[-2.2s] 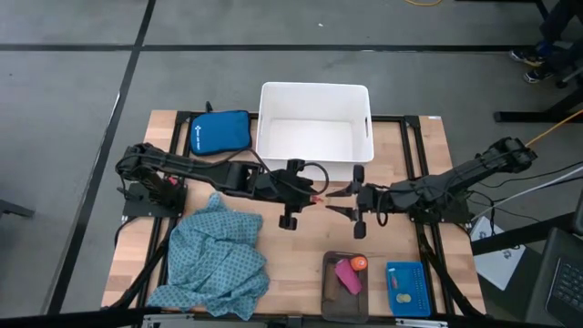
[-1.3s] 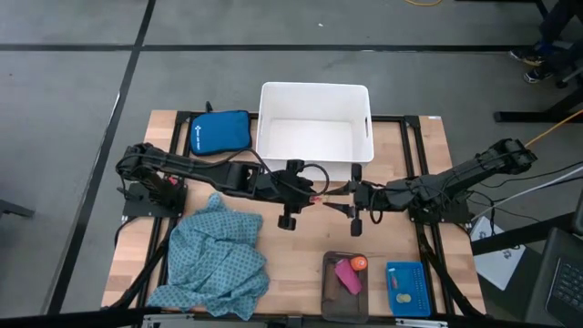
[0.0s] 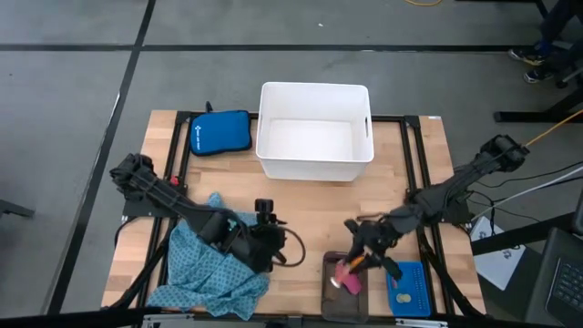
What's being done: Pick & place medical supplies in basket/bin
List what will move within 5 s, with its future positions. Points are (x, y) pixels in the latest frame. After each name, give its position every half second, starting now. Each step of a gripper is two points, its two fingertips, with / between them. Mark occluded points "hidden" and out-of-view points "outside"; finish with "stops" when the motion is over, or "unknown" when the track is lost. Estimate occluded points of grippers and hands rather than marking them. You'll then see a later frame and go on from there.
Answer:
small vial with red cap: (340, 277) (373, 324) (418, 323) (417, 299) (412, 285) (407, 278) (403, 273) stops
robot's left gripper: (289, 217)/(290, 230) (285, 230)/(285, 244) (284, 231)/(285, 245) (284, 231)/(285, 244) (284, 231)/(285, 245) (284, 231)/(285, 245) (285, 227)/(285, 240) (307, 245)/(303, 260) (311, 230)/(308, 245) (310, 226)/(306, 241) (305, 237)/(301, 252)
robot's right gripper: (349, 273)/(344, 266) (377, 315)/(375, 312) (414, 317)/(418, 313) (413, 290)/(416, 286) (412, 284)/(416, 279) (413, 279)/(418, 274) (397, 286)/(400, 280) (357, 277)/(353, 267) (371, 276)/(364, 266) (376, 278)/(369, 267) (373, 274)/(367, 263)

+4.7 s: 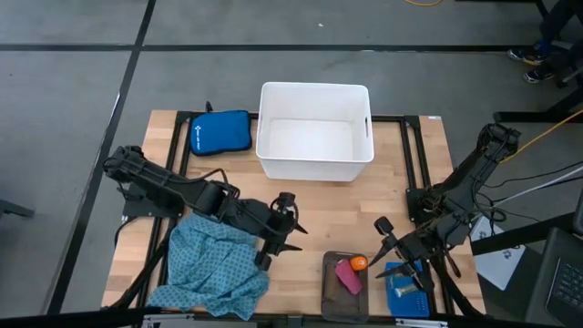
robot's left gripper: (309, 224)/(304, 239) (303, 244)/(298, 259) (296, 258)/(286, 271) (252, 241)/(241, 254) (207, 212)/(197, 224) (208, 189)/(202, 203) (200, 205)/(192, 218) (191, 217)/(181, 229) (214, 193)/(208, 205) (232, 186)/(229, 198) (245, 212)/(243, 223)
robot's right gripper: (376, 278)/(369, 267) (376, 272)/(369, 261) (381, 273)/(375, 262) (403, 257)/(395, 248) (397, 242)/(390, 233) (380, 202)/(379, 192) (383, 174)/(383, 165) (364, 177)/(366, 168) (359, 175)/(361, 166) (344, 194)/(345, 185) (320, 207)/(321, 198)

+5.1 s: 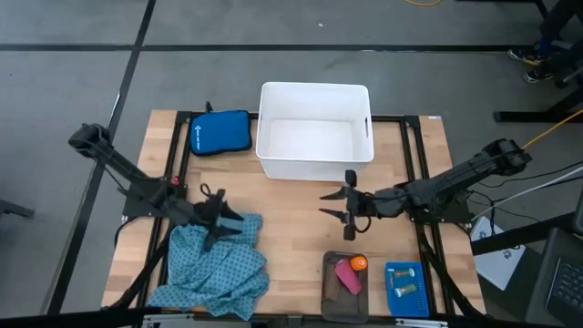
blue patterned hospital gown: (214, 261) (214, 261) (214, 261) (214, 261) (214, 261) (218, 261) (221, 260) (224, 259) (227, 260) stops
robot's left gripper: (245, 217)/(243, 229) (225, 232)/(224, 248) (203, 237)/(202, 254) (198, 241)/(196, 258) (204, 243)/(202, 259) (208, 244)/(206, 260) (214, 240)/(212, 256) (218, 240)/(217, 256) (223, 242)/(223, 258) (229, 241)/(228, 257) (238, 243)/(237, 250)
robot's right gripper: (319, 209)/(320, 199) (316, 222)/(316, 207) (295, 236)/(294, 220) (280, 242)/(281, 226) (278, 253)/(279, 239) (256, 261)/(257, 248) (251, 262)/(252, 250) (251, 261)/(253, 249) (253, 258)/(255, 246) (246, 257)/(248, 246) (241, 247)/(241, 246)

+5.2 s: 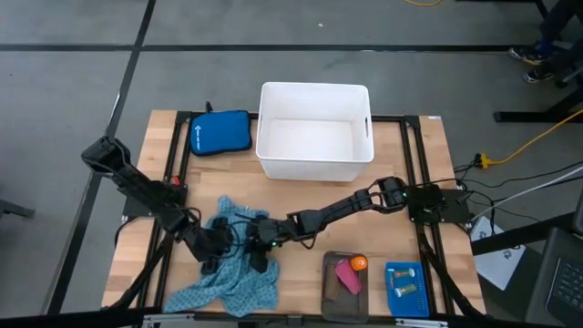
blue patterned hospital gown: (230, 261) (233, 262) (234, 259) (237, 241) (240, 212) (258, 182) (280, 151) (303, 121) (314, 117) (322, 118) (320, 113)
robot's left gripper: (241, 247)/(241, 248) (250, 249)/(250, 250) (251, 241)/(251, 242) (250, 221)/(250, 221) (255, 199)/(255, 199) (278, 165)/(278, 165) (301, 129)/(301, 129) (320, 111)/(320, 111) (332, 114)/(332, 114) (340, 111)/(340, 111) (337, 102)/(337, 103)
robot's right gripper: (240, 248)/(240, 247) (234, 251)/(234, 250) (229, 245)/(229, 245) (225, 223)/(225, 223) (224, 194)/(224, 193) (244, 144)/(244, 143) (267, 112)/(267, 112) (291, 99)/(291, 99) (310, 107)/(310, 107) (323, 106)/(323, 105) (326, 98)/(326, 98)

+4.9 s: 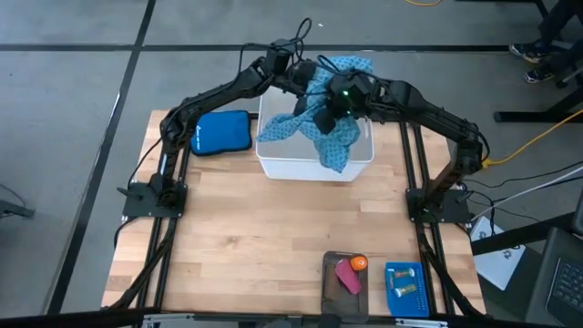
blue patterned hospital gown: (322, 115) (316, 104) (316, 109) (316, 115) (312, 119) stops
robot's left gripper: (339, 105)/(339, 106) (331, 95)/(331, 96) (328, 115)/(328, 115) (319, 118)/(318, 122) (303, 115)/(303, 120) (287, 112)/(287, 119) (274, 100)/(274, 109) (266, 106)/(264, 117) (268, 111)/(267, 122) stops
robot's right gripper: (326, 101)/(326, 100) (324, 93)/(324, 93) (328, 109)/(328, 109) (330, 111)/(330, 111) (330, 123)/(330, 123) (323, 136)/(323, 135) (318, 147)/(318, 147) (317, 149)/(317, 149) (315, 146)/(319, 141) (317, 153)/(327, 141) (325, 135)/(334, 125)

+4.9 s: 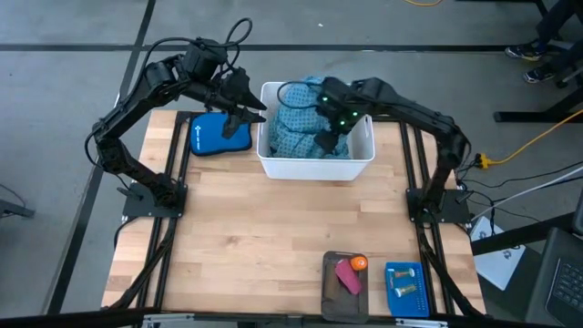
robot's right gripper: (323, 142)/(332, 132) (316, 103)/(321, 99) (316, 94)/(316, 94) (308, 104)/(308, 104) (304, 132)/(304, 132) (304, 145)/(304, 145) (299, 139)/(299, 139) (288, 129)/(288, 129) (287, 111)/(287, 111) (287, 110)/(287, 110) (299, 103)/(299, 103)

